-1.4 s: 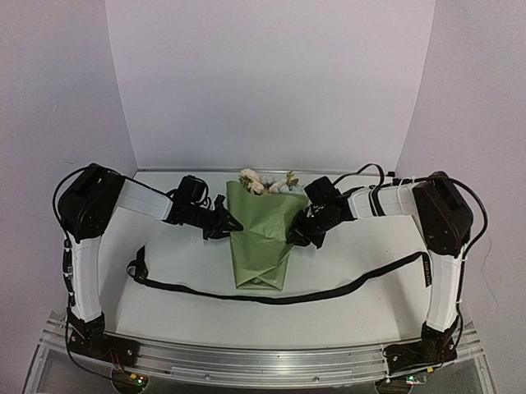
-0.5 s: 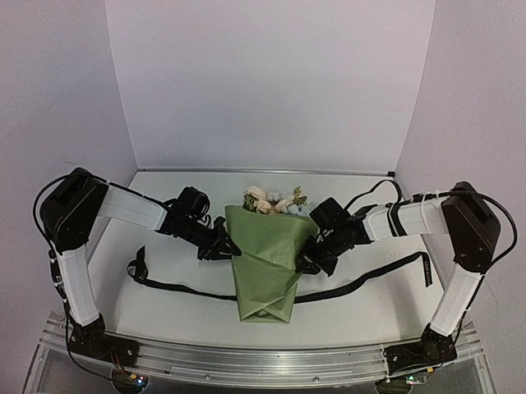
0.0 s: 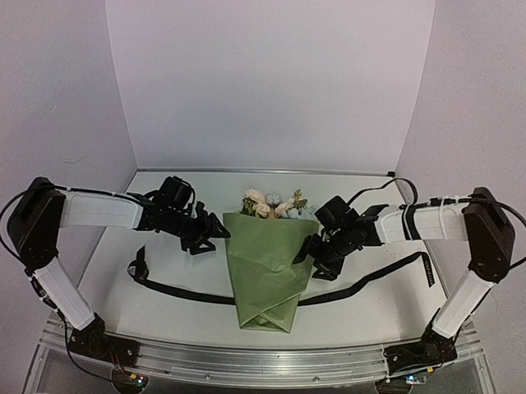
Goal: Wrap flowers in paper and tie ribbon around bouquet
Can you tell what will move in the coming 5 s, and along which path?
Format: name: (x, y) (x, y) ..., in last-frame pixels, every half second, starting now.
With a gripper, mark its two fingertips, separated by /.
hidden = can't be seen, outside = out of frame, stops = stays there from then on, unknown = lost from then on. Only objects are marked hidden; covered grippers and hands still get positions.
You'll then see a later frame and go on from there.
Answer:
black printed ribbon: (283, 300) (283, 300) (283, 300) (283, 300) (283, 299) (281, 289) (278, 269) (286, 266) (305, 256) (289, 259) (282, 262)
left gripper: (230, 236)/(216, 249) (201, 249)/(187, 259) (171, 262)/(158, 269) (147, 271)/(135, 275) (142, 259)/(138, 262) (137, 230)/(134, 233) (141, 205)/(139, 208) (202, 196)/(200, 199) (301, 204)/(298, 206) (202, 182)/(200, 184) (158, 181)/(155, 184)
right gripper: (293, 263)/(312, 277) (319, 265)/(340, 280) (345, 268)/(367, 284) (366, 269)/(389, 287) (367, 265)/(382, 280) (368, 258)/(372, 263) (370, 242)/(373, 245) (370, 239)/(373, 243) (366, 240)/(370, 244) (372, 240)/(375, 244) (374, 237)/(377, 241)

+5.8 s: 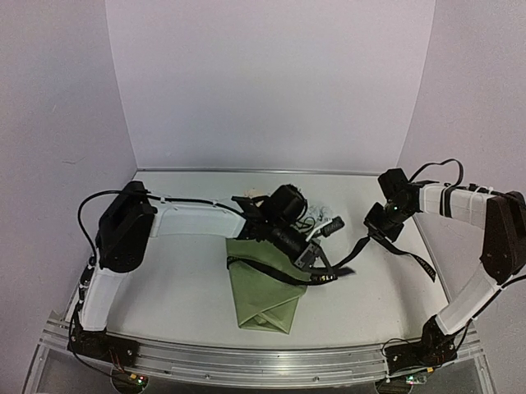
black printed ribbon: (318, 268) (315, 265) (311, 263) (303, 264) (295, 266) (297, 264) (297, 264) (295, 264) (291, 266) (288, 269) (287, 272)
left gripper: (335, 273)/(331, 276) (340, 263)/(335, 267) (326, 242)/(321, 247) (273, 217)/(266, 223) (237, 213)/(227, 220) (235, 215)/(226, 222) (234, 223)/(224, 230) (238, 236)/(228, 241) (247, 247)/(237, 249) (250, 257)/(242, 258) (247, 258)/(242, 259)
right gripper: (368, 232)/(372, 236) (362, 225)/(366, 228) (349, 216)/(354, 219) (320, 227)/(332, 229) (310, 235)/(331, 242) (323, 219)/(339, 232) (325, 224)/(334, 232) (329, 216)/(332, 219) (293, 222)/(296, 226) (265, 242)/(268, 246) (256, 258)/(259, 263)

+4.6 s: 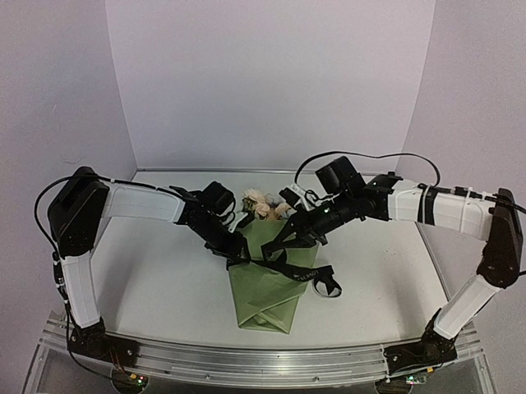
black printed ribbon: (288, 270) (287, 273) (286, 272) (285, 269) (282, 266) (282, 265) stops
left gripper: (250, 259)/(242, 261) (246, 257)/(242, 259) (248, 248)/(244, 250) (248, 246)/(244, 248) (247, 243)/(241, 246) (252, 222)/(247, 225) (255, 227)/(250, 229) (250, 230)/(246, 231) (247, 230)/(243, 230) (242, 227)/(238, 228) (233, 223)/(228, 224)
right gripper: (261, 246)/(264, 250) (254, 263)/(257, 267) (251, 265)/(260, 271) (259, 250)/(268, 260) (260, 236)/(268, 248) (261, 237)/(269, 249) (289, 250)/(308, 253) (319, 271)/(337, 274) (322, 281)/(338, 286) (321, 285)/(334, 291) (326, 285)/(335, 290)

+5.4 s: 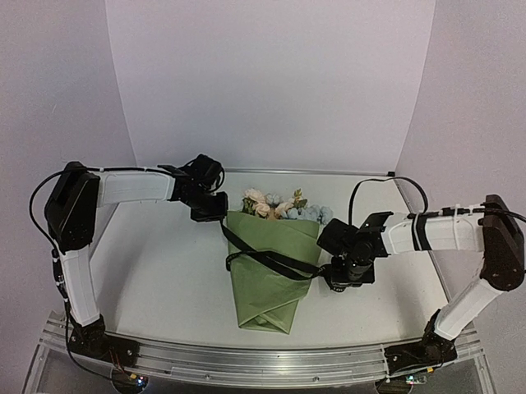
left gripper: (224, 219)/(219, 220) (212, 221)/(208, 222) (206, 221)/(202, 222) (204, 222)/(200, 223) (201, 223)/(197, 224) (199, 224)/(195, 225) (190, 228)/(186, 230) (173, 236)/(170, 238) (158, 242)/(154, 246) (168, 233)/(151, 251) (203, 240)/(191, 259)
right gripper: (331, 283)/(337, 286) (342, 277)/(348, 279) (349, 271)/(358, 272) (351, 270)/(362, 270) (354, 268)/(362, 269) (356, 266)/(362, 268) (366, 263)/(370, 265) (383, 259)/(388, 261) (399, 254)/(404, 256) (385, 248)/(406, 259) (368, 258)/(388, 272)

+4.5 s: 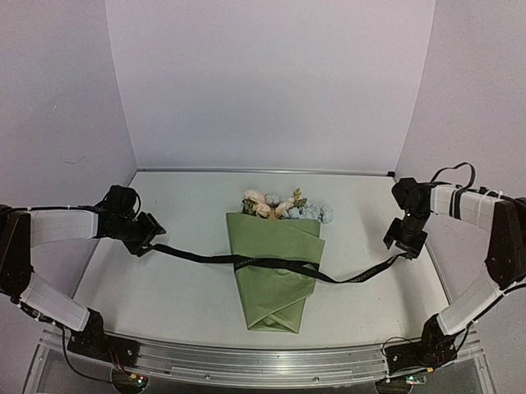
flower bouquet in green paper: (275, 256) (275, 256) (275, 256) (275, 256) (274, 256) (268, 256) (267, 252) (268, 250) (264, 252) (260, 253) (260, 254)
black printed ribbon: (277, 264) (277, 264) (277, 264) (277, 264) (276, 263) (269, 265) (262, 266) (258, 265) (257, 267) stops
left gripper: (166, 232)/(148, 250) (201, 239)/(189, 259) (233, 246)/(227, 266) (230, 248)/(226, 256) (222, 244)/(220, 247) (199, 252)/(197, 255) (164, 260)/(162, 263) (152, 248)/(147, 253) (160, 231)/(151, 239) (168, 214)/(155, 224) (228, 250)/(215, 254)
right gripper: (386, 247)/(408, 258) (369, 258)/(389, 271) (352, 268)/(370, 284) (341, 268)/(354, 283) (337, 271)/(343, 279) (337, 272)/(339, 275) (360, 270)/(363, 273) (374, 264)/(381, 268) (362, 254)/(377, 260) (350, 243)/(372, 252) (308, 252)/(333, 255)

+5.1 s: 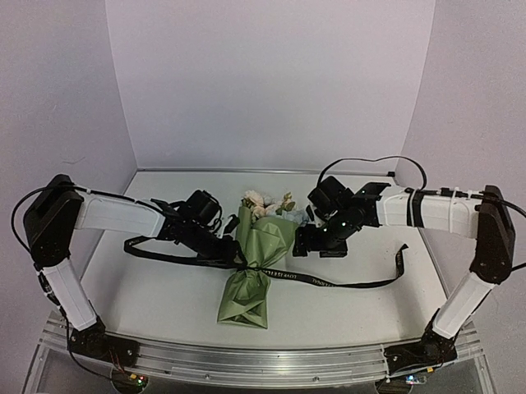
black printed ribbon: (255, 268) (256, 268) (257, 268) (259, 269) (261, 269) (263, 269) (273, 269) (275, 269) (274, 269) (273, 269) (269, 266)
left gripper: (247, 263)/(235, 265) (231, 256)/(218, 257) (215, 248)/(201, 249) (212, 248)/(200, 248) (217, 251)/(210, 253) (223, 254)/(219, 258) (260, 240)/(256, 244) (275, 251)/(272, 255) (277, 253)/(274, 257) (278, 255)/(275, 258) (287, 262)/(283, 266)
right gripper: (294, 255)/(320, 256) (296, 259)/(321, 258) (298, 262)/(323, 260) (301, 264)/(325, 262) (303, 265)/(328, 263) (306, 266)/(330, 264) (321, 269)/(344, 267) (359, 277)/(381, 282) (368, 270)/(382, 274) (378, 263)/(383, 266) (345, 217)/(348, 220)

